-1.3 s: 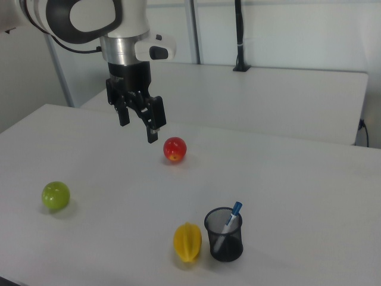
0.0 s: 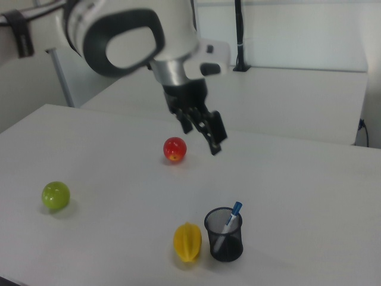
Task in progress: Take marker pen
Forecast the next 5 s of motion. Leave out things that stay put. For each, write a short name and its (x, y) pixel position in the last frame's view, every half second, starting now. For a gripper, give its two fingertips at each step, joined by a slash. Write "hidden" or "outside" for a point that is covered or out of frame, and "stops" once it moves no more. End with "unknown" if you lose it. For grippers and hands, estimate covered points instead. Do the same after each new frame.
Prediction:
blue and white marker pen: (227, 227) (227, 227) (227, 227) (228, 220) (230, 212) (231, 204) (212, 170) (163, 165) (109, 167) (95, 190) (97, 202)
gripper: (217, 151)/(191, 133) (261, 195)/(238, 174) (260, 213)/(239, 194) (247, 214)/(232, 201) (242, 210)/(237, 206) (246, 189)/(241, 185) (231, 147)/(226, 144) (183, 136)/(178, 133) (126, 148)/(122, 146) (110, 175)/(106, 173) (111, 193)/(106, 191)

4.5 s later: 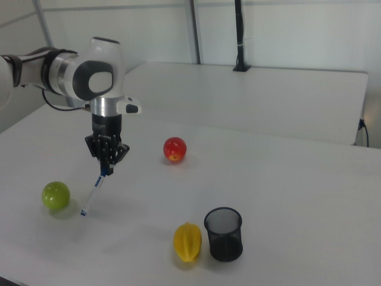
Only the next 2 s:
blue and white marker pen: (95, 191) (97, 202) (100, 214) (102, 223) (102, 223)
gripper: (110, 175)/(106, 174) (111, 193)/(106, 191) (114, 202)/(109, 200) (121, 204)/(107, 200) (138, 177)/(115, 171)

